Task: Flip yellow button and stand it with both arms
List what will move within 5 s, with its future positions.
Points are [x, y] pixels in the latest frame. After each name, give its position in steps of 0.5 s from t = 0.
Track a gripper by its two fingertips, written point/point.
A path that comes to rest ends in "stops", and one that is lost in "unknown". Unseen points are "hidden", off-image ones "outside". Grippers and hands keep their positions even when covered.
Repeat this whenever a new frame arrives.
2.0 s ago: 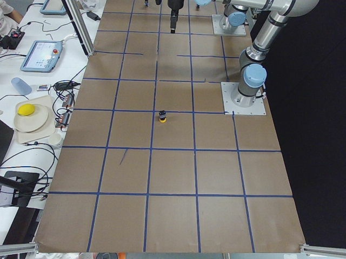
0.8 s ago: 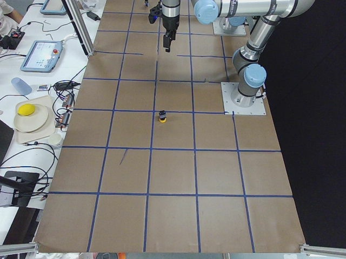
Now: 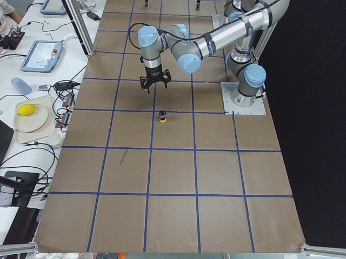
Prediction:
yellow button with black body: [162, 116] [162, 116] [162, 116] [162, 116] [162, 108] [161, 84] [160, 63] [164, 50] [170, 25] [175, 7] [177, 4]
robot's left gripper: [151, 92]/[167, 87] [149, 107]/[164, 104] [154, 114]/[169, 111] [156, 115]/[169, 113] [159, 115]/[165, 114] [161, 98]/[167, 96] [164, 72]/[169, 69] [165, 46]/[168, 42] [164, 19]/[168, 15] [167, 3]/outside outside

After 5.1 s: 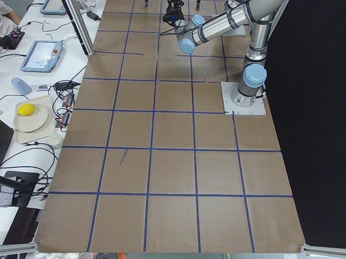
robot's left gripper: outside outside outside outside outside outside outside [168, 3]/outside [170, 19]/[178, 4] [169, 31]/[174, 18] [171, 38]/[172, 28]

